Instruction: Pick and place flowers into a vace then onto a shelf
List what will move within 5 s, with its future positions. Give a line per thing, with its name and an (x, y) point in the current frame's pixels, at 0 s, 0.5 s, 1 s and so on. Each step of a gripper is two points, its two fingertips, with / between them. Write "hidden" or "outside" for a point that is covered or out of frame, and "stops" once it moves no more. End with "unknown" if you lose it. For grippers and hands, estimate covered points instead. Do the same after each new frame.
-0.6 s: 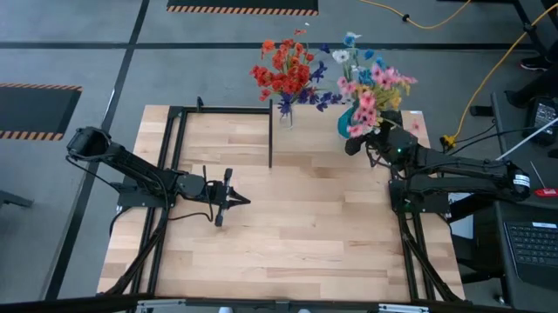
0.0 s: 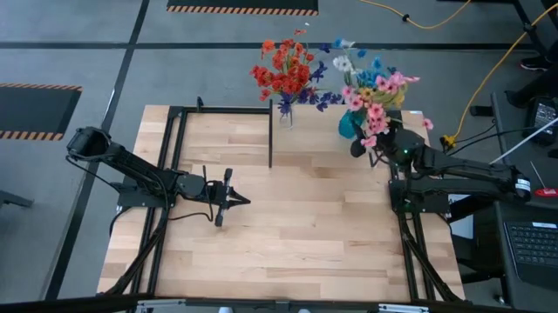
robot's left gripper: (251, 202)/(251, 202) (251, 202)/(251, 203) (251, 202)/(251, 202) (249, 197)/(249, 197) (235, 184)/(235, 184) (227, 175)/(227, 175) (221, 170)/(221, 170) stops
robot's right gripper: (352, 122)/(362, 115) (350, 126)/(360, 119) (356, 131)/(364, 122) (355, 145)/(356, 144) (334, 174)/(334, 174) (321, 196)/(321, 195) (312, 205)/(312, 205) (327, 188)/(327, 188) (331, 190)/(331, 189) (331, 190)/(331, 189) (341, 199)/(340, 197)

